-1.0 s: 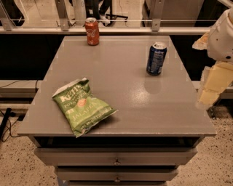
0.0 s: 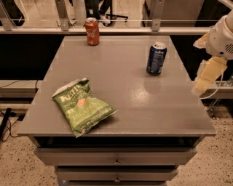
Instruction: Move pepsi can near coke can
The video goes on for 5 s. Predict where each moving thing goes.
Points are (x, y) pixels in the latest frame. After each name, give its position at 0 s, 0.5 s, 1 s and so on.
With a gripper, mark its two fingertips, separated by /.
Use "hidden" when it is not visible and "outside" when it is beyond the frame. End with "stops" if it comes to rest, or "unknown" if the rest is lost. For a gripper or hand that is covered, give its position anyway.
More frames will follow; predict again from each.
blue pepsi can: (157, 59) (157, 59) (157, 59) (157, 59) (157, 59) (157, 59) (155, 57) (154, 52) (157, 40) (153, 38) (136, 31)
robot gripper: (196, 92)/(195, 45) (176, 85)/(185, 50) (163, 76)/(176, 49) (159, 67)/(174, 43) (158, 61)/(172, 40) (155, 62)/(170, 41) (148, 62)/(161, 44) (145, 55)/(154, 42) (148, 39)/(155, 31) (144, 38)/(151, 30) (126, 31)/(133, 23)

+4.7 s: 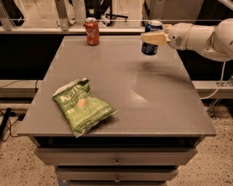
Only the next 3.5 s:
blue pepsi can: (152, 38) (128, 28) (115, 26) (108, 27) (106, 31) (106, 34) stops
robot gripper: (142, 37)/(149, 29) (118, 28)/(125, 20) (105, 25)/(112, 18) (98, 26)/(106, 20) (97, 30)/(104, 24) (98, 33)/(105, 27) (96, 36)/(111, 27) (100, 38)/(123, 23)

